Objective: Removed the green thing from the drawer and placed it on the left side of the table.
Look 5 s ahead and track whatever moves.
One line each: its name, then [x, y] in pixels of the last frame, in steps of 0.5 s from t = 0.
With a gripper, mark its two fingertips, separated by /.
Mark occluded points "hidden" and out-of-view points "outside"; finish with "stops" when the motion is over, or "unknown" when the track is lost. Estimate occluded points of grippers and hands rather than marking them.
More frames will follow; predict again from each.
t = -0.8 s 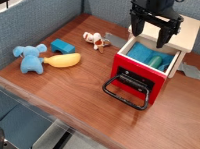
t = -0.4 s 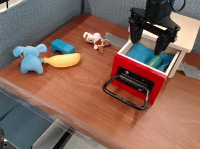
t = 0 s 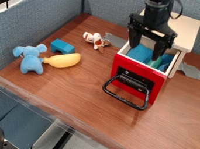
green toy cucumber: [153, 64] [153, 64] [153, 64] [153, 64] [149, 63] [150, 59] [152, 55] [157, 48] [143, 40] [114, 37] [89, 45]
black robot gripper: [133, 48]/[154, 60] [135, 52]/[156, 65] [138, 57]/[158, 69] [135, 63]/[156, 73] [141, 64]/[153, 70] [143, 60]/[154, 67] [145, 55]/[157, 61] [150, 48]/[162, 53] [137, 39]/[149, 44] [108, 37]/[121, 41] [82, 45]/[95, 49]

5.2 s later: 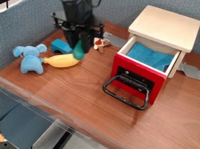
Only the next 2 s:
green toy cucumber: [80, 49] [81, 61] [78, 67] [80, 70] [80, 72]
black robot gripper: [73, 49]/[86, 53] [74, 61]/[86, 64] [72, 66]/[83, 70] [74, 70]/[84, 74] [73, 73]/[87, 77]

